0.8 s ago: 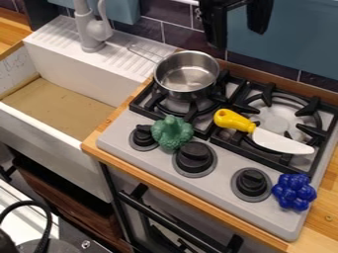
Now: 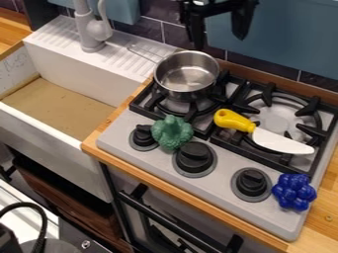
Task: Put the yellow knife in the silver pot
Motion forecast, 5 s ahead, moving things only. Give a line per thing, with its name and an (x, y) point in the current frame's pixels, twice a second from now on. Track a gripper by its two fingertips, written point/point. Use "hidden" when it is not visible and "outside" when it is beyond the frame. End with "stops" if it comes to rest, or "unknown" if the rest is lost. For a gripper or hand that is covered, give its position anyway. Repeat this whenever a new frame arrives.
yellow-handled toy knife: (264, 133) (264, 133) (264, 133) (264, 133) (264, 133) (267, 131) (264, 114) (247, 72) (220, 51) (206, 62) (202, 72)
black robot gripper: (199, 49)/(241, 39) (207, 77)/(242, 61) (216, 106)/(243, 84) (220, 128)/(243, 104) (226, 137)/(249, 113) (230, 132)/(245, 113) (228, 113)/(238, 97) (211, 73)/(221, 59) (187, 53)/(198, 40) (176, 63)/(187, 50) (174, 72)/(185, 59)

